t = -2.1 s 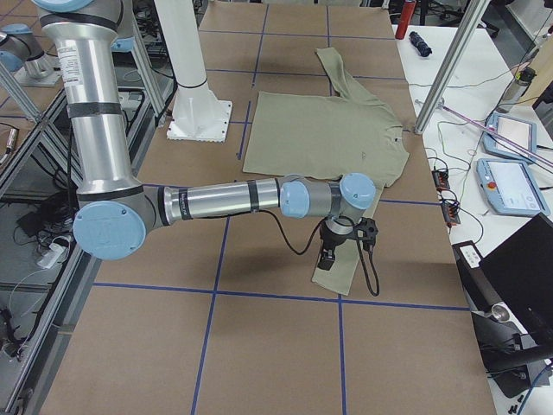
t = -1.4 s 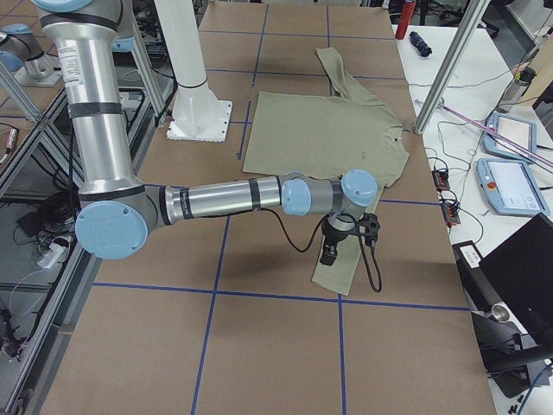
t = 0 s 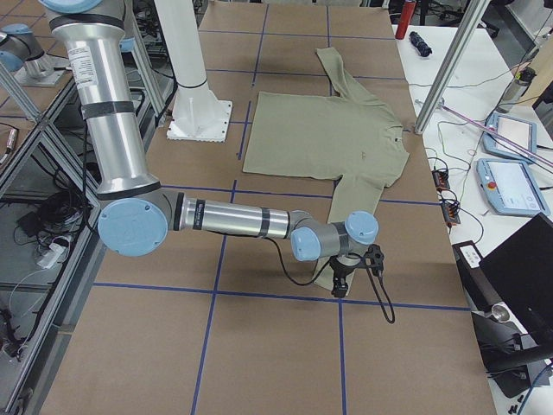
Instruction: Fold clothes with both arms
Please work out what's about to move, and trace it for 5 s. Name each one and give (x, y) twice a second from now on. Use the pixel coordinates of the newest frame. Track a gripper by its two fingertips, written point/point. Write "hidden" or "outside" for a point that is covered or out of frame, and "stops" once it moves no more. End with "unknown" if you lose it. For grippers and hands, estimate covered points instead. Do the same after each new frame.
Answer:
robot's right gripper: (332, 267)/(334, 293) (346, 267)/(343, 290) (353, 281)/(349, 304) (352, 280)/(347, 302) (348, 282)/(343, 302) (346, 287)/(343, 298) (345, 285)/(345, 288) (346, 268)/(346, 269) (349, 210)/(349, 212) (359, 140)/(359, 141) (356, 90)/(355, 90)

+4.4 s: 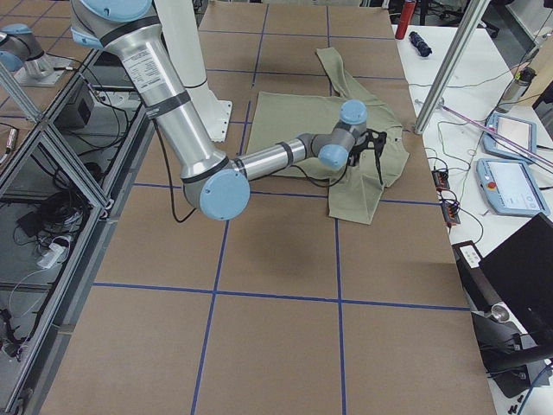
robot's left gripper: outside/(315, 2) outside/(315, 1) outside/(315, 1) outside/(315, 1) outside/(315, 3) (321, 16)/(318, 21) (331, 31)/(329, 37) (331, 41)/(330, 46) (331, 46)/(330, 51) (330, 49)/(329, 53) (331, 51)/(331, 52)
robot's right gripper: (358, 149)/(358, 150) (357, 93)/(356, 93) (352, 83)/(351, 84) (353, 83)/(352, 84) (355, 72)/(350, 86) (355, 84)/(347, 101) (346, 109)/(338, 127) (338, 122)/(331, 141) stops

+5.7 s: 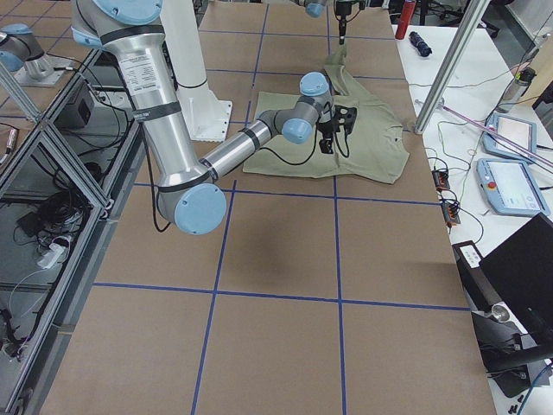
robot's left gripper: (341, 45)/(341, 46) (339, 78)/(339, 78) (354, 115)/(354, 115) (348, 136)/(348, 136) (342, 144)/(345, 145) (336, 137)/(342, 138) (334, 112)/(338, 113) (333, 90)/(335, 91) (329, 84)/(330, 86) stops
robot's right gripper: (337, 132)/(331, 152) (338, 154)/(333, 176) (337, 168)/(333, 190) (337, 168)/(333, 191) (337, 167)/(333, 189) (335, 163)/(331, 185) (313, 149)/(306, 169) (281, 142)/(271, 158) (261, 147)/(250, 162) (253, 157)/(240, 168) (251, 163)/(239, 173)

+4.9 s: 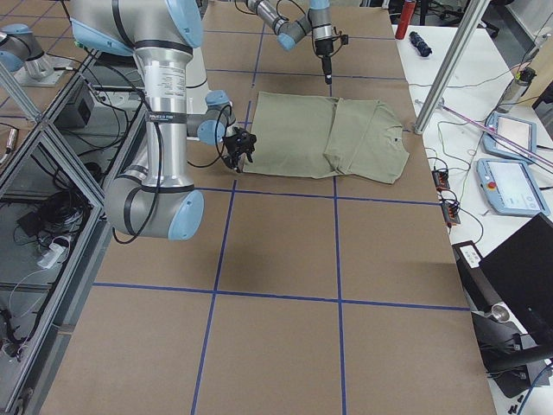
robot's left gripper: (328, 84)/(330, 86) (328, 84)/(330, 86) (328, 84)/(330, 86) (328, 84)/(330, 85) (328, 83)/(330, 85) (305, 82)/(308, 83) (272, 84)/(276, 89) (262, 87)/(265, 93) (261, 89)/(264, 94) stops
robot's right gripper: (251, 163)/(239, 173) (250, 165)/(241, 172) (249, 166)/(241, 173) (248, 168)/(241, 174) (245, 167)/(245, 168) (247, 161)/(246, 162) stops

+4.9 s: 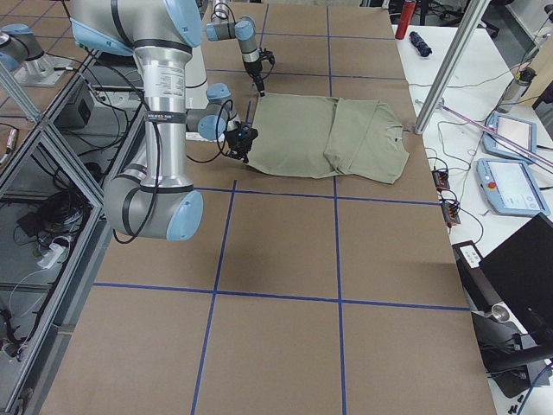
olive green long-sleeve shirt: (326, 137) (326, 137) (319, 134) (311, 130) (312, 129) (325, 130) (338, 132) (341, 132) stops
robot's left gripper: (261, 93)/(263, 97) (262, 95)/(262, 95) (250, 87)/(250, 87) (233, 82)/(233, 82) (251, 71)/(251, 71) (294, 71)/(295, 71) (333, 77)/(333, 77) (348, 84)/(348, 84) (351, 87)/(352, 87) (352, 87)/(352, 87) (354, 82)/(356, 84)
robot's right gripper: (247, 163)/(246, 163) (246, 162)/(246, 162) (245, 158)/(245, 158) (235, 150)/(235, 150) (247, 141)/(247, 141) (297, 138)/(297, 139) (347, 150)/(347, 151) (370, 161)/(370, 161) (376, 159)/(376, 160) (376, 162)/(376, 162) (380, 147)/(375, 156)

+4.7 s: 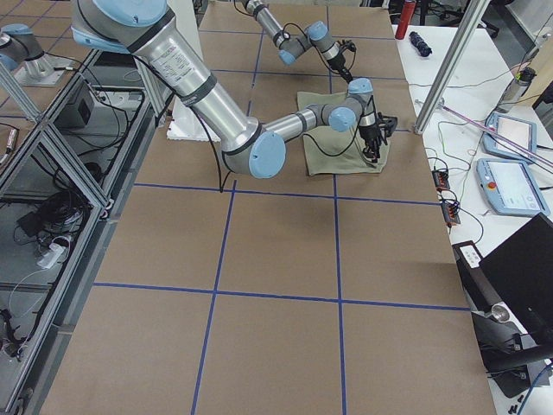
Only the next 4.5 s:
olive green long-sleeve shirt: (342, 133) (342, 133) (342, 133) (342, 133) (342, 133) (335, 136) (327, 139) (319, 142) (303, 146) (287, 150)
robot's left gripper: (351, 86)/(353, 87) (355, 80)/(358, 82) (356, 78)/(358, 80) (355, 78)/(358, 80) (354, 78)/(357, 81) (354, 79)/(357, 81) (355, 78)/(357, 80) (343, 80)/(345, 81) (327, 81)/(331, 81) (309, 89)/(314, 89)
robot's right gripper: (377, 158)/(375, 162) (370, 147)/(364, 159) (334, 156)/(324, 169) (318, 166)/(308, 177) (317, 169)/(308, 180) (313, 174)/(312, 176) (308, 168)/(307, 168) (264, 163)/(263, 163) (219, 161)/(218, 161) (224, 154)/(216, 159)

